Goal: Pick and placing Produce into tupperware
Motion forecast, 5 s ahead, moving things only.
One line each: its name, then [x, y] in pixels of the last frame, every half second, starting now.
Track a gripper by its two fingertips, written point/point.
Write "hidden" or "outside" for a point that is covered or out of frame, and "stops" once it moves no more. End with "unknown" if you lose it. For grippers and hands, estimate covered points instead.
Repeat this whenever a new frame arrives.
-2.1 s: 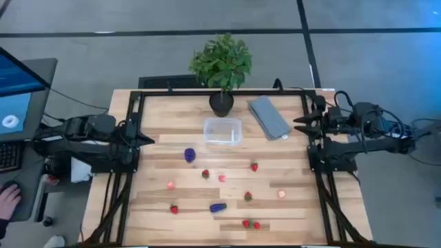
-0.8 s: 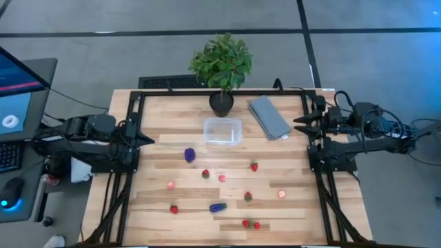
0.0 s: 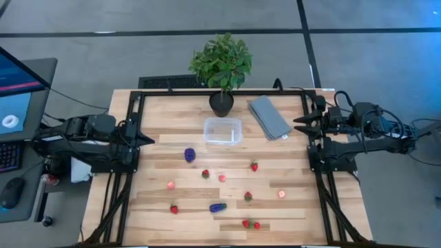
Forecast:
robot's left gripper: [156, 142]/[156, 142] [156, 137]/[156, 137] [157, 136]/[157, 136] [164, 116]/[164, 116] [183, 122]/[183, 122] [175, 134]/[175, 134] [183, 124]/[183, 124] [187, 123]/[187, 123] [184, 122]/[184, 122] [190, 149]/[189, 151] [204, 160]/[203, 164]
robot's right gripper: [293, 128]/[293, 121] [293, 128]/[293, 121] [294, 128]/[293, 120] [298, 122]/[296, 116] [297, 122]/[295, 117] [287, 122]/[286, 117] [272, 125]/[272, 120] [262, 124]/[262, 119] [258, 125]/[257, 120] [261, 139]/[258, 133] [267, 157]/[263, 151]

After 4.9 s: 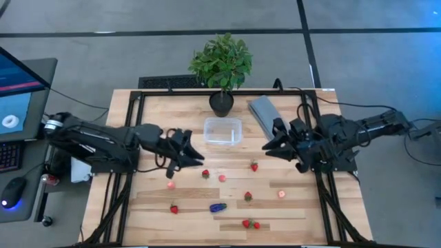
robot's left gripper: [205, 159]/[204, 164] [195, 153]/[198, 161] [197, 156]/[200, 167] [199, 152]/[202, 163] [183, 147]/[193, 153] [180, 148]/[191, 153] [181, 146]/[193, 151] [186, 146]/[197, 153] [184, 149]/[195, 157] stops
robot's right gripper: [266, 155]/[263, 149] [268, 160]/[264, 155] [268, 162]/[263, 154] [259, 175]/[252, 162] [260, 170]/[258, 160] [263, 163]/[261, 153] stops

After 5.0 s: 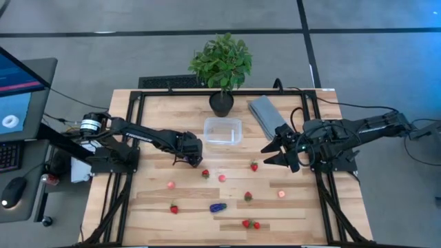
purple grape bunch: [189, 155] [189, 155] hidden hidden hidden hidden hidden hidden [218, 134] hidden hidden
robot's left gripper: [184, 149]/[194, 157] [184, 147]/[195, 156] [185, 149]/[195, 158] [185, 150]/[194, 158] [186, 150]/[193, 157] [186, 149]/[194, 156] [193, 146]/[201, 154] [206, 136]/[213, 146] [217, 121]/[222, 131] [220, 121]/[224, 132] [221, 123]/[224, 134]

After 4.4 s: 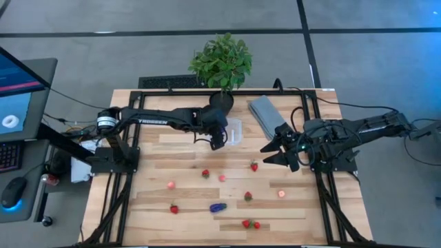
robot's left gripper: [219, 124]/[223, 134] [221, 121]/[225, 132] [221, 122]/[224, 133] [221, 122]/[224, 133] [218, 124]/[220, 134] [217, 124]/[220, 134] [217, 123]/[220, 135] [216, 126]/[219, 138] [206, 128]/[208, 142] [183, 138]/[188, 151] [174, 143]/[180, 155]
robot's right gripper: [263, 161]/[261, 151] [263, 160]/[261, 150] [263, 160]/[260, 150] [263, 160]/[260, 150] [263, 160]/[260, 150] [263, 160]/[260, 150] [263, 160]/[260, 149] [263, 161]/[262, 150] [264, 161]/[263, 151] [272, 167]/[274, 156] [272, 158]/[280, 148]

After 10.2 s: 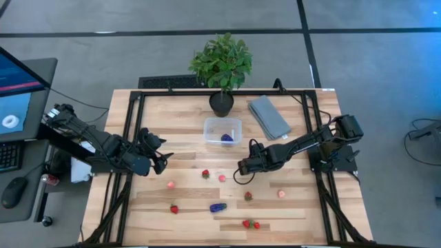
robot's right gripper: [249, 167]/[257, 165] [250, 167]/[257, 166] [250, 168]/[257, 166] [250, 168]/[257, 166] [250, 168]/[257, 166] [249, 168]/[256, 166] [246, 166]/[253, 164] [237, 146]/[243, 145] [235, 132]/[240, 131] [234, 124]/[239, 122] [233, 121]/[238, 119]

